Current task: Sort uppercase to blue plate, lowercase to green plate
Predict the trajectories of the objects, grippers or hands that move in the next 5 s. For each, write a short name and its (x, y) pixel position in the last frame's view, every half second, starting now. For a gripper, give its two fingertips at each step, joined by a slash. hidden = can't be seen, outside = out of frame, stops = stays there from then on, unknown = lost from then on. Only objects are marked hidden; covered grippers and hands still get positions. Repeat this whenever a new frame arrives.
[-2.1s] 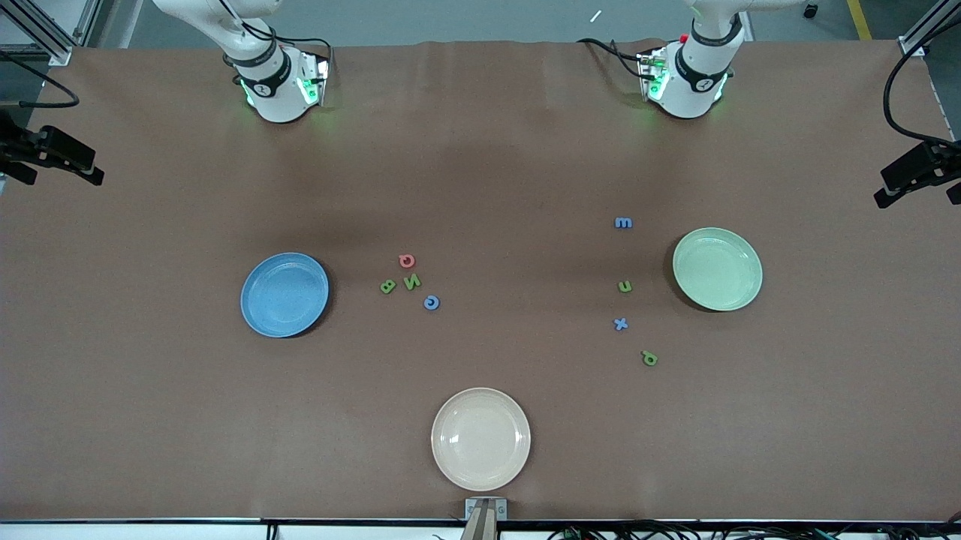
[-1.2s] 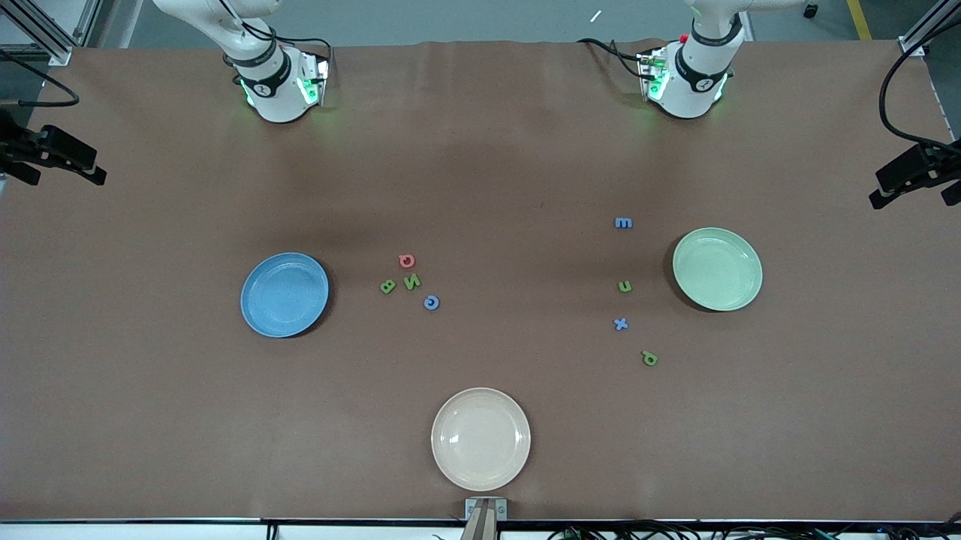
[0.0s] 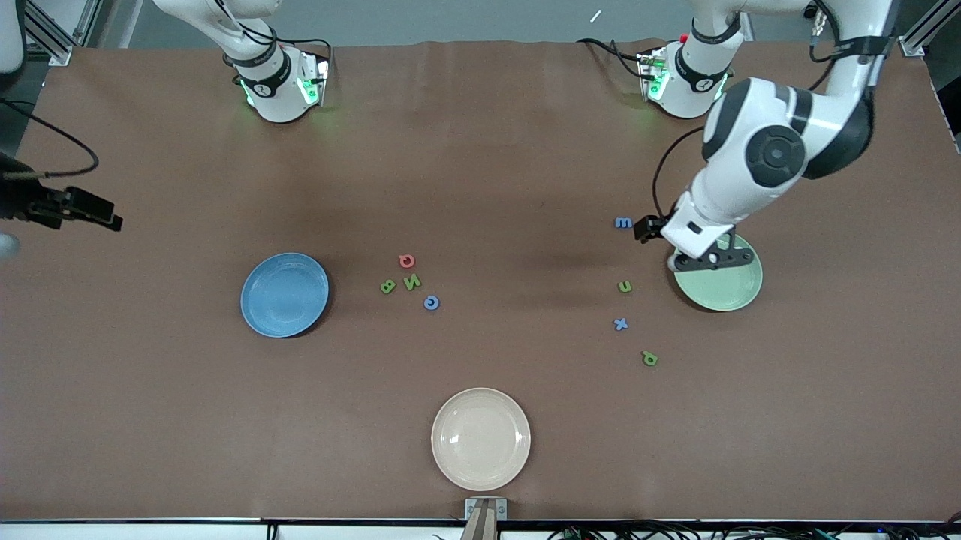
robot's left gripper: (642, 238)/(687, 234) (613, 228)/(652, 226) (599, 230)/(636, 229) (598, 227)/(633, 227) (601, 223)/(633, 223) (607, 224)/(627, 224) (610, 224)/(625, 225) (635, 234)/(652, 233) (690, 246)/(708, 246) (718, 251)/(735, 250) (710, 248)/(727, 248)
robot's right gripper: (65, 226)/(120, 227) (100, 250)/(151, 258) (228, 273)/(266, 296) (305, 283)/(336, 310) (351, 281)/(377, 304) (368, 283)/(390, 301) (379, 280)/(400, 299) (383, 284)/(397, 296) (386, 286)/(394, 293) (332, 286)/(342, 293) (293, 290)/(303, 295)

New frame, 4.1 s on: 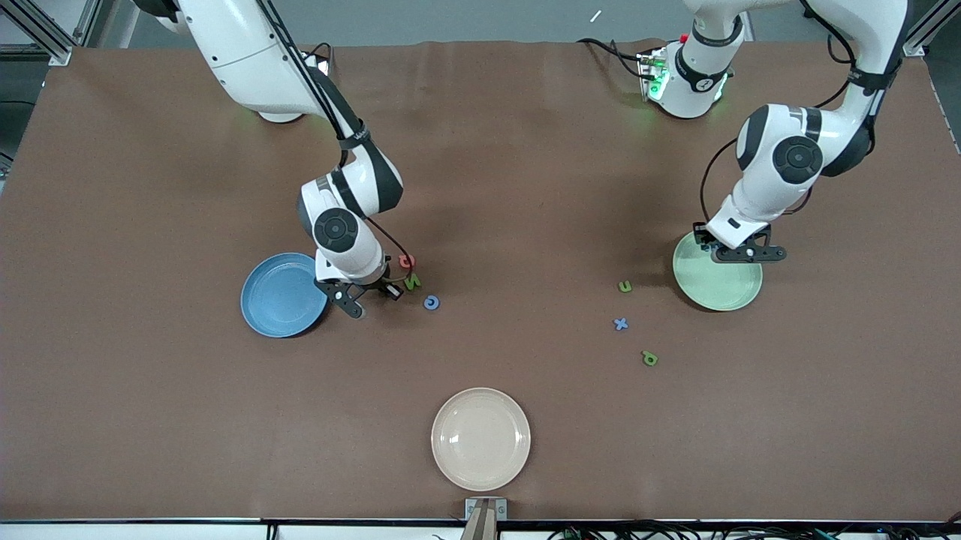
robot's left gripper: (703, 247)/(721, 247) (717, 250)/(735, 250) (709, 248)/(726, 248) (706, 249)/(734, 249) (691, 265)/(731, 266) (645, 279)/(684, 273) (607, 284)/(643, 276) (611, 284)/(636, 278) (613, 287)/(635, 282) (615, 289)/(632, 285) (619, 291)/(629, 288)
robot's right gripper: (380, 285)/(389, 291) (313, 288)/(323, 295) (289, 291)/(299, 297) (291, 291)/(301, 296) (283, 286)/(308, 299) (301, 274)/(334, 294) (376, 262)/(414, 269) (383, 262)/(421, 260) (394, 256)/(428, 252) (392, 263)/(423, 259) (400, 264)/(419, 262)

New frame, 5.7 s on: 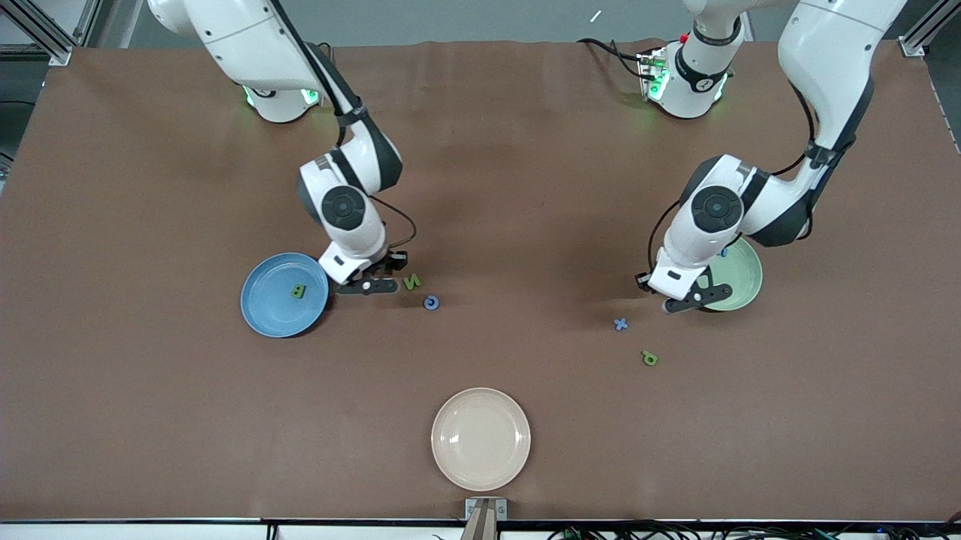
robot's left gripper: (652, 290)/(663, 287) (697, 276)/(708, 274) (724, 273)/(735, 273) (728, 275)/(740, 275) (729, 275)/(742, 274) (710, 283)/(749, 283) (666, 297)/(707, 291) (617, 321)/(656, 312) (605, 326)/(642, 318) (608, 328)/(632, 322) (613, 327)/(624, 324)
robot's right gripper: (374, 271)/(389, 271) (288, 283)/(304, 281) (261, 285)/(276, 282) (281, 280)/(295, 278) (279, 277)/(299, 273) (257, 275)/(297, 274) (240, 266)/(282, 274) (260, 275)/(300, 289) (346, 275)/(380, 296) (379, 264)/(404, 289) (395, 262)/(413, 290)

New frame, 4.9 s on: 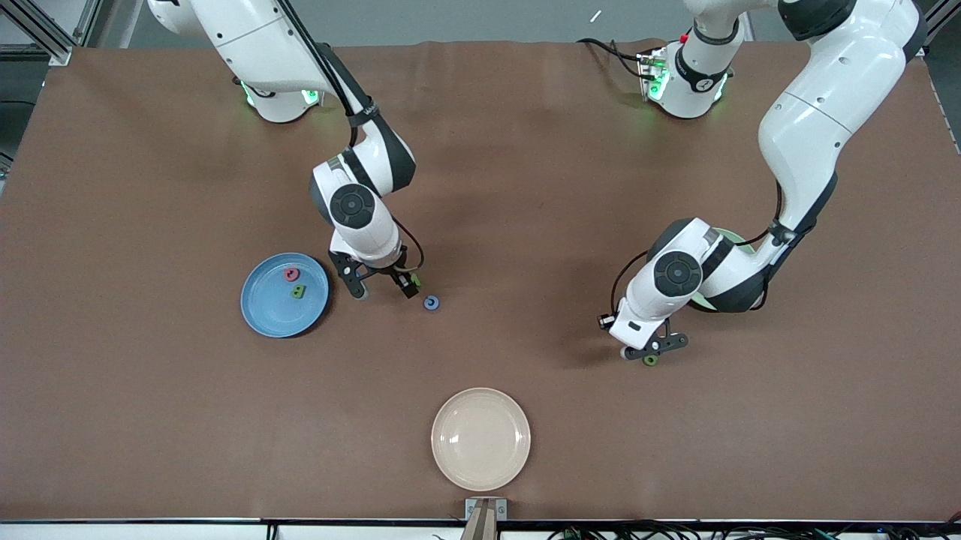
robot's left gripper: (613, 327)/(624, 324) (624, 326)/(635, 322) (667, 296)/(679, 294) (694, 277)/(705, 276) (689, 272)/(700, 271) (691, 271)/(702, 270) (694, 275)/(725, 273) (683, 300)/(723, 297) (646, 339)/(685, 328) (638, 359)/(669, 337) (634, 368)/(658, 345)
robot's right gripper: (391, 261)/(410, 289) (398, 263)/(415, 290) (408, 271)/(417, 286) (404, 276)/(411, 286) (354, 282)/(364, 292) (317, 283)/(328, 292) (309, 286)/(320, 294) (304, 287)/(315, 296) (307, 289)/(317, 298) (294, 277)/(323, 300) (342, 273)/(371, 300)

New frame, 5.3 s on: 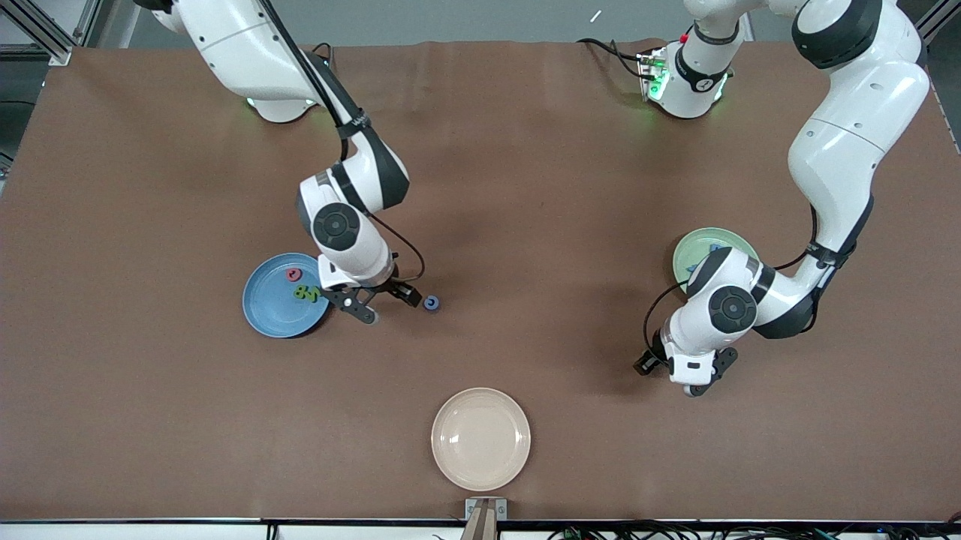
blue letter G: (431, 303) (431, 303) (431, 303) (430, 304) (428, 306) hidden hidden hidden (275, 297) stops
robot's left gripper: (639, 367)/(658, 348) (643, 365)/(655, 353) (645, 364)/(653, 356) (656, 348)/(665, 340) (685, 313)/(695, 306) (702, 293)/(714, 288) (705, 289)/(716, 284) (707, 285)/(718, 281) (709, 284)/(720, 279) (698, 288)/(733, 277) (698, 299)/(735, 286)
robot's right gripper: (378, 280)/(410, 300) (407, 284)/(441, 298) (415, 288)/(442, 300) (421, 294)/(446, 305) (427, 300)/(439, 305) (393, 306)/(406, 311) (299, 305)/(314, 309) (256, 302)/(269, 304) (268, 294)/(282, 296) (250, 286)/(281, 291) (172, 266)/(217, 274)

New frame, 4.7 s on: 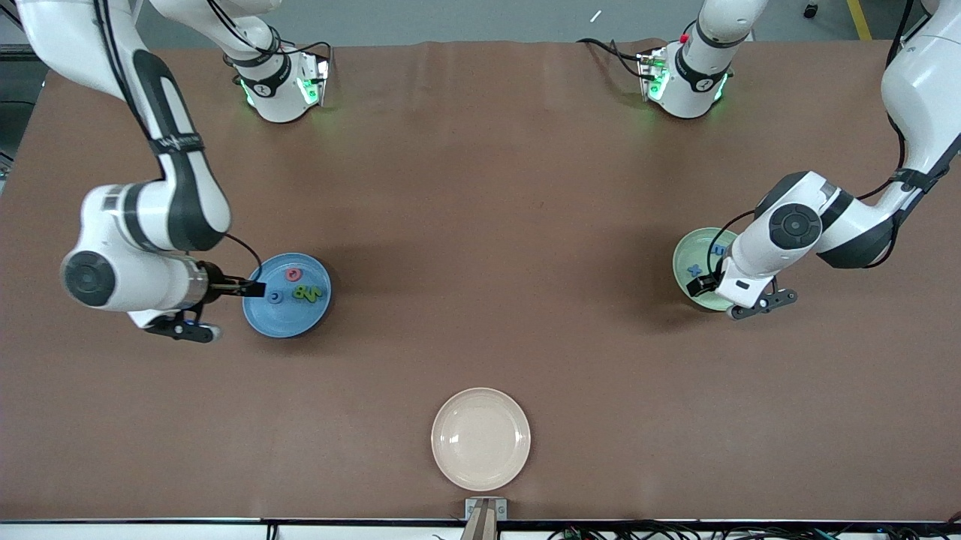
robot's left gripper: (697, 293)/(735, 281) (688, 304)/(724, 290) (675, 300)/(714, 287) (698, 297)/(741, 290) (760, 270)/(809, 265) (817, 211)/(873, 209) (860, 158)/(923, 157) (856, 175)/(918, 174) (855, 188)/(919, 188) (865, 199)/(931, 199) (864, 205)/(929, 205)
robot's right gripper: (221, 280)/(262, 288) (131, 252)/(182, 258) (83, 241)/(139, 245) (69, 236)/(126, 240) (62, 243)/(120, 246) (69, 237)/(126, 240) (67, 222)/(125, 224) (68, 185)/(126, 187) (59, 180)/(118, 182) (50, 183)/(111, 184) (47, 177)/(107, 178)

